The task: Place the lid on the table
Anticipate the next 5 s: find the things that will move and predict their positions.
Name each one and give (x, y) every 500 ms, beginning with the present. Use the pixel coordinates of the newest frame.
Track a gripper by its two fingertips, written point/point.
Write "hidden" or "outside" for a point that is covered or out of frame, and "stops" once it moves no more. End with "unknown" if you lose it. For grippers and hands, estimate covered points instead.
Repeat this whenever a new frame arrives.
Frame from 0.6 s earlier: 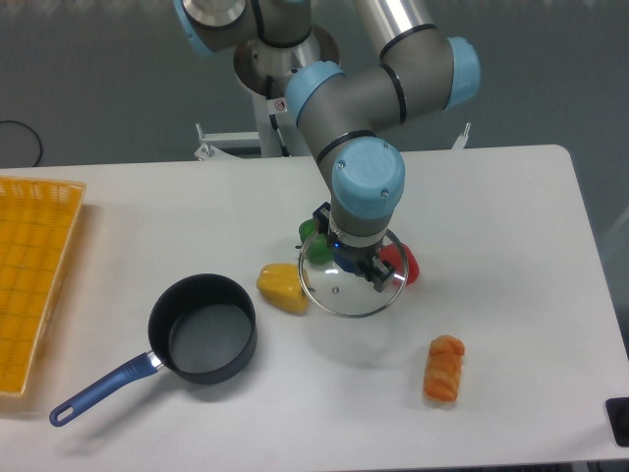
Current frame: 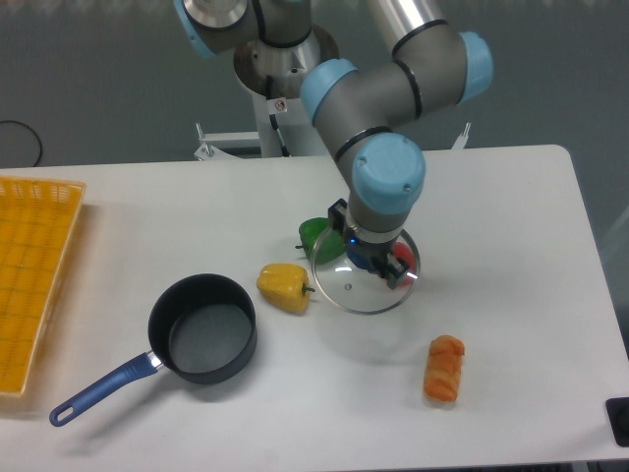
round glass lid with blue knob: (365, 269) (401, 264) (438, 258) (463, 260) (482, 263) (489, 265) (492, 268) (493, 274) stops
gripper: (373, 271)/(349, 248) (411, 262)/(389, 237) (448, 262)/(427, 236) (482, 264)/(462, 238) (492, 270)/(473, 244) (497, 270)/(480, 244) (498, 273)/(481, 247) (501, 280)/(483, 254) (500, 280)/(483, 255) (497, 277)/(481, 252) (495, 278)/(478, 252)

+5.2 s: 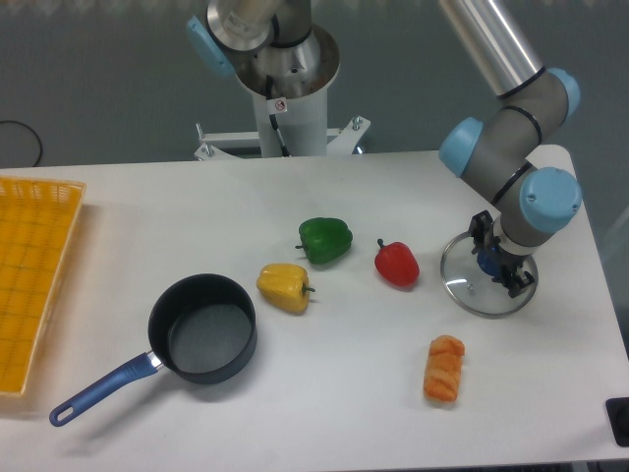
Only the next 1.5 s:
gripper: (497, 279)/(478, 251) (504, 284)/(476, 243) (505, 283)/(474, 242) (477, 307)/(454, 260)

